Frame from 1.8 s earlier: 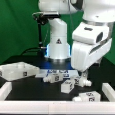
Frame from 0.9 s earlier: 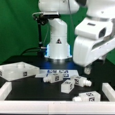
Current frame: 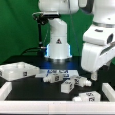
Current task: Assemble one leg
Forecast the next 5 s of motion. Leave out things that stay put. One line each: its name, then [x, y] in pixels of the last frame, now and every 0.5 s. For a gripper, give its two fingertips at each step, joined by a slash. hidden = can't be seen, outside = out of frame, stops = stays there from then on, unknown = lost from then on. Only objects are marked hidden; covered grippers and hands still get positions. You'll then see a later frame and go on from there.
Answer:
white table leg with threaded tip: [88, 98] [88, 98] [88, 98] [87, 98] [86, 98] [86, 98] [86, 95] [68, 83] [43, 85] [33, 92] [31, 93]
gripper: [95, 78]/[103, 71] [90, 91]/[96, 82] [89, 97]/[96, 88] [89, 97]/[95, 88] [91, 97]/[97, 88] [86, 102]/[92, 92] [88, 99]/[91, 94] [72, 81]/[75, 78] [38, 87]/[42, 84] [28, 97]/[33, 93] [25, 99]/[35, 91]

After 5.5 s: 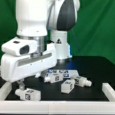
white table leg with threaded tip: [68, 86] [68, 86] [68, 86] [68, 86] [68, 86] [69, 86] [65, 86] [41, 83] [33, 84] [29, 84] [28, 84]
gripper: [25, 88]/[40, 82] [48, 81]/[64, 77] [49, 83]/[67, 80] [62, 82]/[80, 82] [61, 83]/[79, 85] [64, 86]/[77, 87] [59, 86]/[67, 86] [35, 84]/[43, 84] [26, 84]/[33, 84] [24, 84]/[32, 84] [24, 81]/[41, 80]

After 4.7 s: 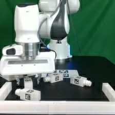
white table leg with threaded tip: [80, 81] [80, 81] [80, 81] [80, 81] [80, 81] [80, 81] [84, 78] [89, 75] [88, 76] [87, 77] [87, 77]
gripper: [23, 85]/[33, 84] [37, 72]/[53, 71] [53, 76]/[68, 75] [72, 71]/[85, 70] [78, 72]/[90, 71] [74, 82]/[86, 80] [74, 83]/[80, 82] [86, 76]/[90, 75] [85, 78]/[89, 77] [83, 79]/[90, 77] [66, 64]/[79, 62]

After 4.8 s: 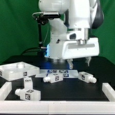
white square tabletop: [17, 71] [17, 71] [17, 71] [17, 71] [17, 71] [17, 71] [17, 71] [17, 71] [18, 71] [18, 71] [29, 62]
gripper: [75, 70]/[86, 68] [57, 64]/[70, 62] [48, 62]/[61, 61] [28, 60]/[41, 59] [22, 62]/[36, 60] outside/[8, 66] outside/[9, 71] outside/[8, 72] outside/[7, 72] [5, 73]/[6, 73] [15, 62]/[17, 61]

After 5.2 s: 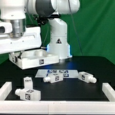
white square tabletop: [33, 59] [54, 66] [71, 73] [74, 79] [77, 84] [81, 89] [86, 93] [87, 94] stops
gripper: [16, 61]/[17, 61] [19, 64]/[21, 63] [45, 69]/[47, 69] [44, 71]/[46, 71] [52, 84]/[54, 84] [54, 85]/[56, 85] [59, 91]/[60, 91] [61, 95]/[62, 95] [56, 94]/[66, 95] [36, 78]/[55, 78] [35, 79]/[55, 79]

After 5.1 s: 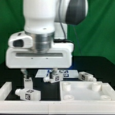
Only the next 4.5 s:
white table leg with threaded tip: [28, 84] [28, 84] [28, 84] [28, 84] [28, 84] [28, 84] [31, 84] [35, 79] [36, 77] [52, 66]
gripper: [31, 78]/[51, 78] [27, 74]/[46, 74] [16, 78]/[35, 76] [14, 80]/[33, 78] [21, 86]/[39, 85] [22, 86]/[39, 85] [27, 86]/[35, 85] [29, 84]/[37, 84] [29, 83]/[37, 83] [52, 58]/[60, 59]

